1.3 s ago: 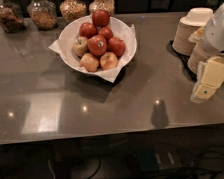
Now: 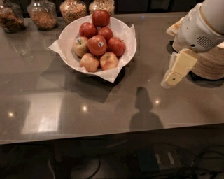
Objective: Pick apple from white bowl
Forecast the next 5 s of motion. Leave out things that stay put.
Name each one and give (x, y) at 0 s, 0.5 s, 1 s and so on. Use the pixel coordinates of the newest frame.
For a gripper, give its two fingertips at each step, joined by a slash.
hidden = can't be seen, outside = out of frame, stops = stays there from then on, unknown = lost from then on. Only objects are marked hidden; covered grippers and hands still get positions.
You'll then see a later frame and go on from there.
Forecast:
robot gripper: (165, 86)/(168, 32) (143, 72)/(150, 22) (125, 63)/(135, 16) (111, 57)/(122, 15) (101, 52)/(111, 18) (97, 49)/(104, 24) (95, 49)/(101, 27) (93, 51)/(99, 30) (91, 53)/(97, 32) (91, 54)/(97, 34) (91, 54)/(96, 35)

